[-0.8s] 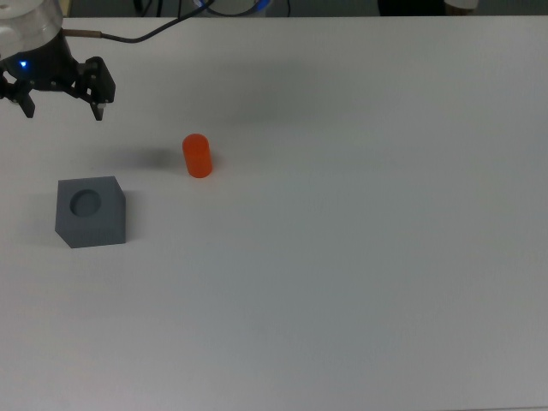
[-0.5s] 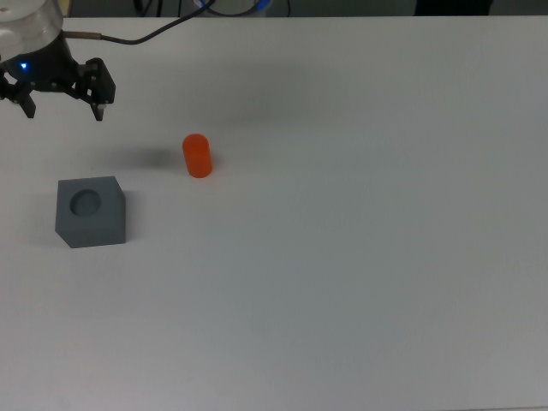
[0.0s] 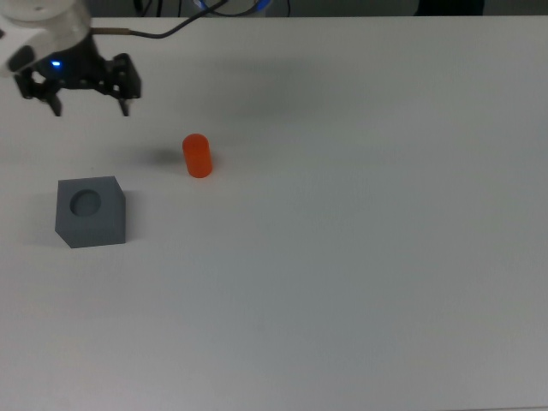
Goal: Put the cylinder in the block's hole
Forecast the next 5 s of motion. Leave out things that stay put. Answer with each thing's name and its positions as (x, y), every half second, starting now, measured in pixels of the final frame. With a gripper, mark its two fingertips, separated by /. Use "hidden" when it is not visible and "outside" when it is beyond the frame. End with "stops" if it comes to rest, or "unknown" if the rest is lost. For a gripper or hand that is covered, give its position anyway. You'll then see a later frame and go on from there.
orange cylinder: (198, 156) (198, 156) (198, 156) (197, 158) (176, 167) (116, 178) (81, 188) stops
gripper: (64, 111)/(125, 111) (166, 135)/(218, 125) (169, 144)/(218, 133) (186, 150)/(212, 143) (162, 157)/(190, 152) (66, 155)/(99, 155) (65, 175)/(97, 176) (55, 174)/(100, 175) (29, 111)/(95, 113) (27, 113)/(92, 116) (15, 109)/(80, 113)

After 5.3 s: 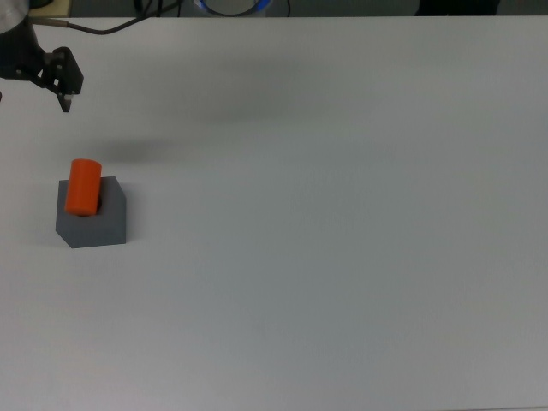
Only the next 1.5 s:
gripper: (3, 102)/(68, 108) outside/(64, 106) outside/(64, 106) outside/(56, 102)

